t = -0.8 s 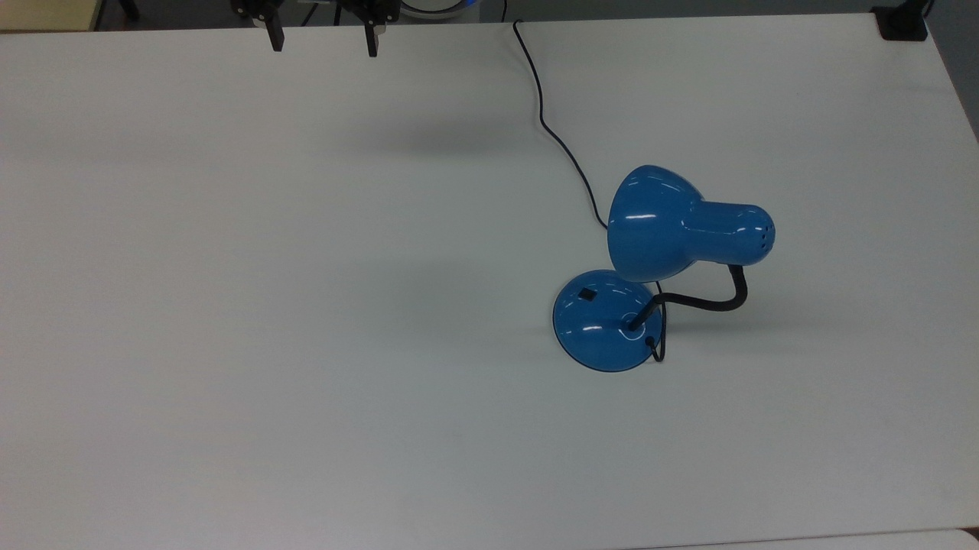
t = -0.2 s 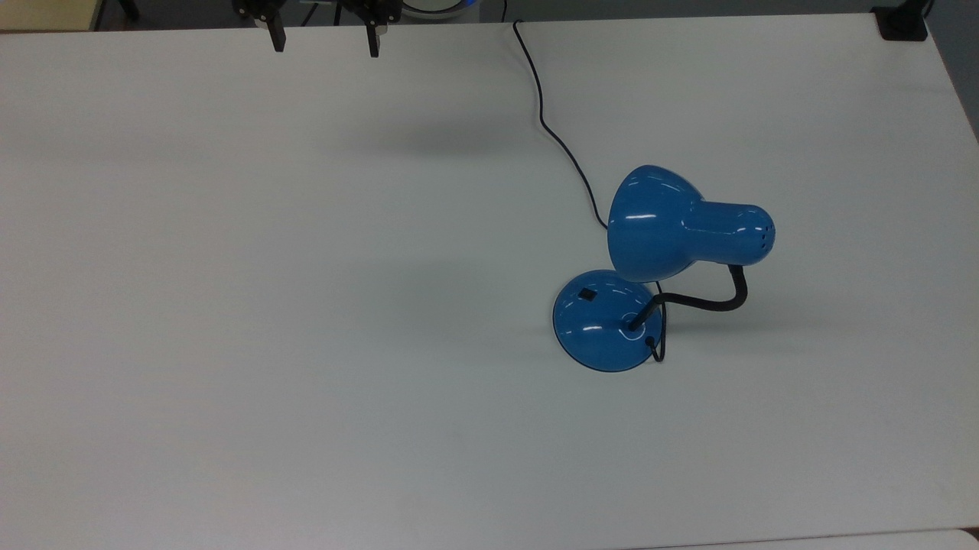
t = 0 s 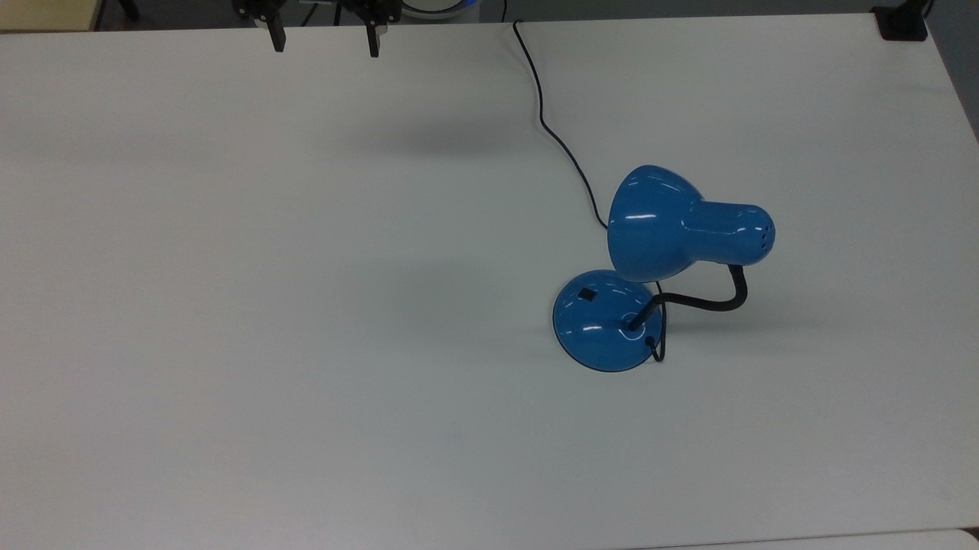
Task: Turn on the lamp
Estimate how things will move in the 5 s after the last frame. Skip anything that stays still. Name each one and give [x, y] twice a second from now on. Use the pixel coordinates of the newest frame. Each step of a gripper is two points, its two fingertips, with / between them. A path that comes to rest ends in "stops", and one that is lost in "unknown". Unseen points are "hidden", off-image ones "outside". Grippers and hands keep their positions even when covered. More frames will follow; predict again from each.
gripper: [286, 47]/[370, 52] [291, 62]/[374, 53] [344, 100]/[412, 76] [461, 168]/[474, 164] [557, 228]/[558, 228] [583, 274]/[584, 274] [588, 289]/[588, 289] [591, 296]/[591, 296] [592, 302]/[593, 302] [595, 303]/[595, 303] [602, 299]/[602, 299]

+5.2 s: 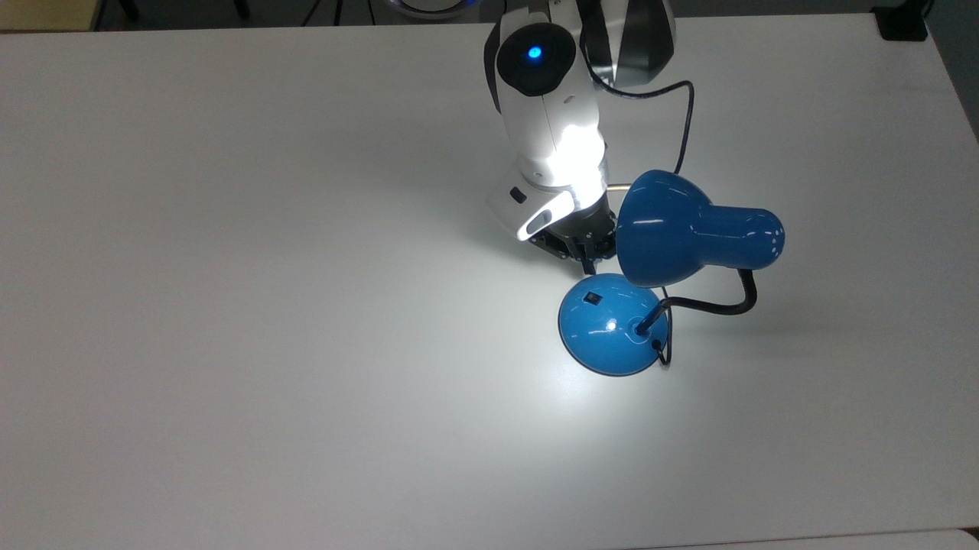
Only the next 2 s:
gripper: [592, 271]/[592, 271] [493, 189]/[503, 189] [344, 96]/[416, 101] [286, 66]/[369, 68] [282, 63]/[366, 64]

